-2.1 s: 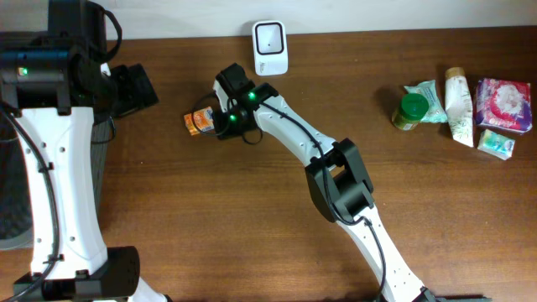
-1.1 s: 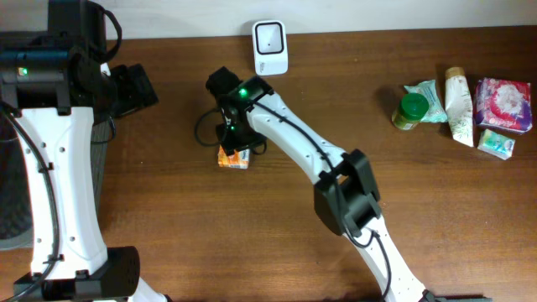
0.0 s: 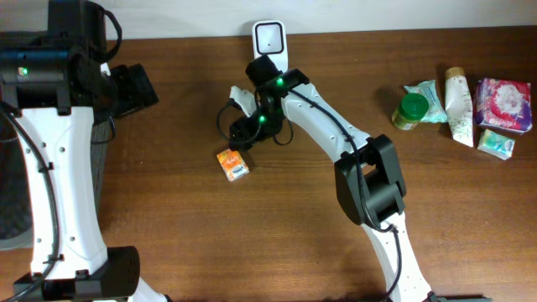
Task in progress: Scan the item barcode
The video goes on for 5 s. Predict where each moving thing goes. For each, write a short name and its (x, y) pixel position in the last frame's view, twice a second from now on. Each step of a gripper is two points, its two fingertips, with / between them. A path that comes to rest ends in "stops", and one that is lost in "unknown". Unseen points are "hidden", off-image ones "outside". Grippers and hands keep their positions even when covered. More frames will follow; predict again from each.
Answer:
small orange packet: (232, 164) (232, 164) (247, 135) (276, 98) (287, 90) (274, 96) hidden (458, 60) (459, 70) (459, 85) (460, 100)
right gripper: (237, 150)/(230, 144) (237, 161)/(232, 156) (251, 138)/(248, 134) (281, 103)/(280, 98) (294, 95)/(292, 91) (280, 84)/(279, 80) (278, 43)/(276, 38) (379, 54)/(379, 48) (449, 96)/(450, 84) (435, 156)/(435, 135) (422, 215)/(421, 185)

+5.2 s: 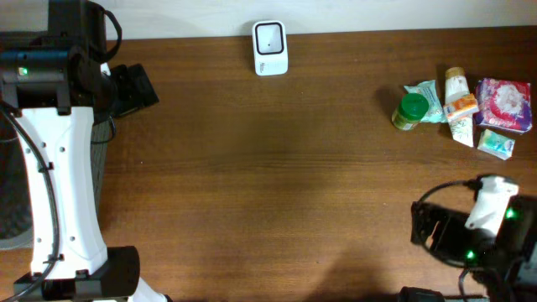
left gripper: (82, 112)/(146, 91) (82, 112)/(146, 91) (82, 112)/(146, 91) (82, 112)/(146, 91) (82, 112)/(146, 91) (86, 126)/(152, 106) (117, 164)/(188, 157) (139, 190)/(196, 197) (150, 175)/(202, 187) (144, 189)/(193, 189) (135, 190)/(186, 188)
right gripper: (417, 239)/(415, 206) (404, 219)/(420, 196) (391, 199)/(425, 187) (378, 180)/(430, 177) stops

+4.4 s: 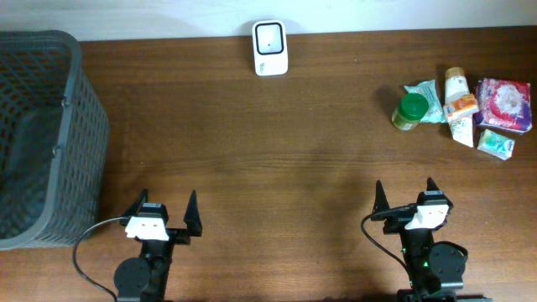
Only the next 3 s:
left gripper: (145, 189)/(194, 190) (136, 190)/(187, 188) (130, 190)/(181, 187) stops

